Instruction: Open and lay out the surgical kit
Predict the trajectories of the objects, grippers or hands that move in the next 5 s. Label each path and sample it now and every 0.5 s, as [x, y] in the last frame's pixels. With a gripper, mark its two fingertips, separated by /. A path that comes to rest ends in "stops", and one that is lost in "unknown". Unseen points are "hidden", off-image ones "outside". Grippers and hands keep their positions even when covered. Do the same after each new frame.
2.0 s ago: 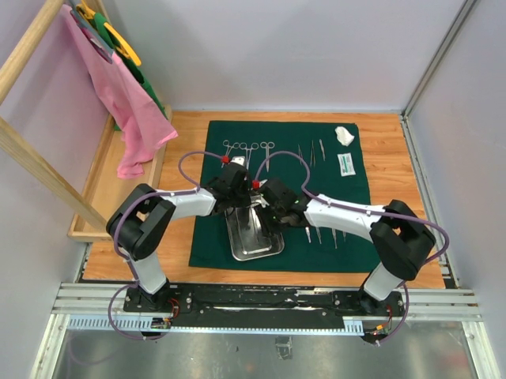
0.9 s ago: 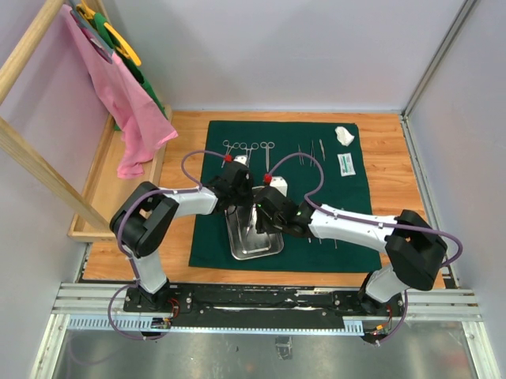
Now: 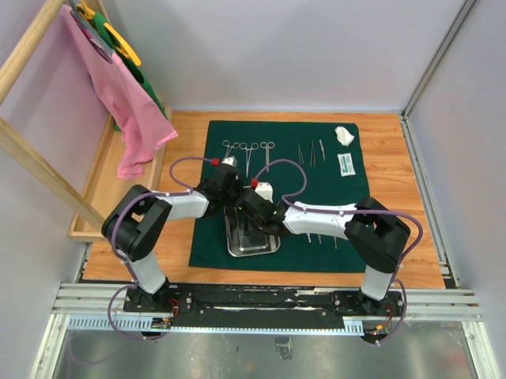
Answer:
left gripper: [230, 216]/[238, 213] [227, 217]/[235, 214] [226, 217]/[234, 214] [229, 204]/[239, 198] [229, 204]/[240, 199] [229, 211]/[238, 207] [229, 212]/[238, 208] [227, 207]/[238, 203] [226, 211]/[236, 208] stops
right gripper: [246, 235]/[241, 216] [244, 240]/[238, 223] [239, 240]/[233, 224] [249, 234]/[239, 219] [261, 232]/[251, 216] [262, 235]/[252, 217] [260, 238]/[251, 219] [260, 238]/[251, 217] [261, 236]/[253, 214] stops

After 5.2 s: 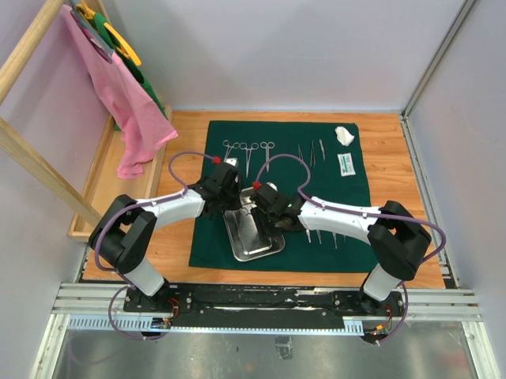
long ring-handled forceps: [254, 215] [255, 213] [257, 211] [260, 209] [261, 209] [267, 199] [275, 169] [283, 143] [285, 147] stops
left gripper: [229, 211]/[240, 208] [232, 213]/[242, 211] [234, 211]/[244, 208] [236, 209]/[247, 206] [238, 209]/[248, 205] [239, 199]/[250, 196] [229, 191]/[239, 185] [219, 184]/[228, 175] [218, 183]/[228, 175] stops
right gripper: [263, 235]/[255, 213] [263, 234]/[256, 212] [265, 229]/[258, 209] [262, 223]/[256, 207] [267, 221]/[261, 208] [271, 217]/[266, 203] [277, 184]/[274, 171] [283, 155]/[281, 144] [286, 158]/[284, 147] [287, 159]/[285, 148] [289, 161]/[287, 147]

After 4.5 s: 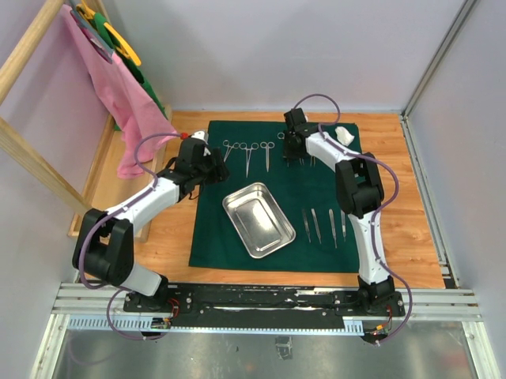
left gripper: [220, 182]/[229, 174] [221, 181]/[230, 173] [219, 171]/[230, 166] [215, 165]/[226, 162] [211, 163]/[221, 161] [212, 165]/[223, 163] [215, 167]/[225, 164] [216, 167]/[227, 164] [215, 159]/[226, 156] [213, 183]/[223, 177] [208, 206]/[218, 198]
right gripper: [287, 159]/[285, 148] [288, 161]/[287, 148] [292, 157]/[292, 137] [294, 164]/[298, 139] [295, 173]/[299, 147] [295, 173]/[299, 147] [294, 174]/[298, 148] [294, 176]/[298, 149] [293, 178]/[297, 153] [294, 215]/[292, 190] [285, 242]/[277, 217]

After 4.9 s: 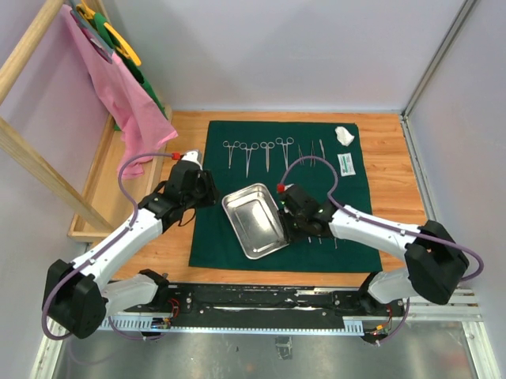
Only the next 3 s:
steel tray: [255, 221] [239, 222] stops
left gripper: [208, 206]/[218, 198] [211, 206]/[221, 198] [207, 202]/[222, 192] [175, 185]/[200, 182] [160, 183]/[196, 182] [155, 179]/[195, 180] [144, 188]/[185, 184]
right gripper: [288, 241]/[281, 216] [258, 251]/[246, 225] [302, 217]/[300, 188] [341, 207]/[387, 202] [356, 193]/[402, 198] [355, 184]/[399, 189] [350, 186]/[392, 187]

